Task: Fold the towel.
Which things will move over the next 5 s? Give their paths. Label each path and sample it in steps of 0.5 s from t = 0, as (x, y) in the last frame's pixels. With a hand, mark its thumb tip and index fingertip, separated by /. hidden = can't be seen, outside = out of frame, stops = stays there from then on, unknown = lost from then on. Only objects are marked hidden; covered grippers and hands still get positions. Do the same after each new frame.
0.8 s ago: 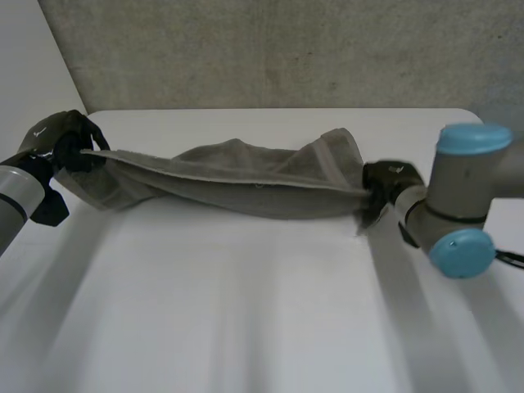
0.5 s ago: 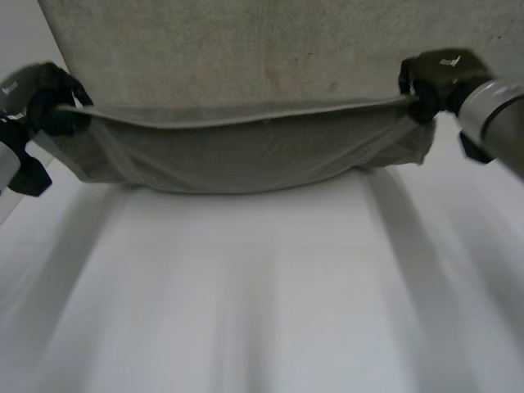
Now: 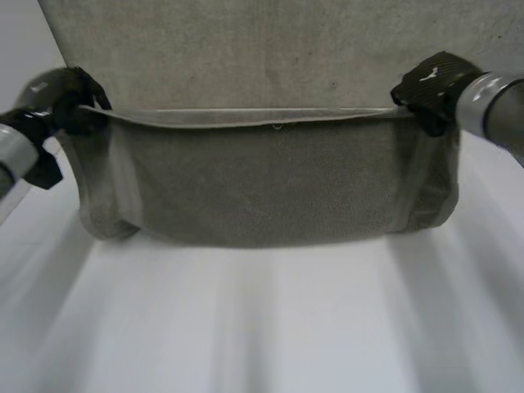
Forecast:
grey towel: (264, 176) (234, 56) (249, 105) (265, 155) (277, 195) (278, 198) (278, 198) (278, 198) (278, 198) (282, 197) (295, 203)
left robot hand: (104, 124)/(111, 110) outside outside outside (150, 162)/(156, 146) (152, 183)/(156, 140) (140, 186)/(142, 138) (156, 204)/(159, 151) (151, 202)/(151, 147) stops
right robot hand: (416, 119)/(396, 102) outside outside outside (377, 154)/(364, 138) (382, 162)/(365, 133) (412, 193)/(388, 141) (430, 245)/(405, 188) (431, 235)/(413, 192) (433, 212)/(422, 188) (353, 180)/(339, 159)

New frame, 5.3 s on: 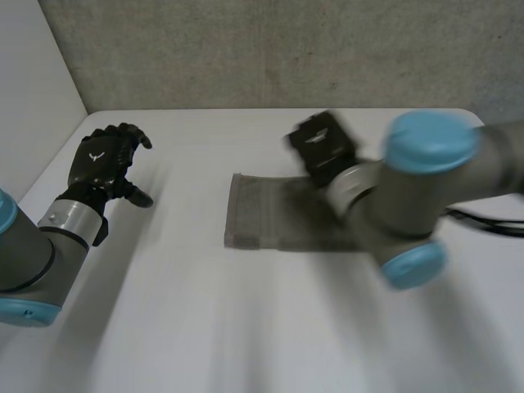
grey towel: (303, 207) (301, 211) (301, 211) (306, 215) (311, 219) (315, 223) (310, 224) (305, 224) (300, 225) stops
left robot hand: (151, 203)/(150, 147) (156, 206)/(157, 150) (164, 210)/(165, 153) (164, 209)/(165, 153) (164, 209)/(165, 152) (165, 209)/(165, 151) (171, 202)/(173, 142) (178, 195)/(181, 133) (202, 193)/(208, 131) (279, 221)/(291, 163) (282, 264)/(289, 214)
right robot hand: (305, 160)/(290, 141) (311, 199)/(294, 171) (386, 229)/(374, 210) (389, 238)/(374, 210) (393, 247)/(375, 210) (397, 256)/(375, 210) (348, 250)/(327, 212) (298, 244)/(279, 215) (280, 243)/(262, 211) (362, 257)/(345, 190) (341, 260)/(329, 197)

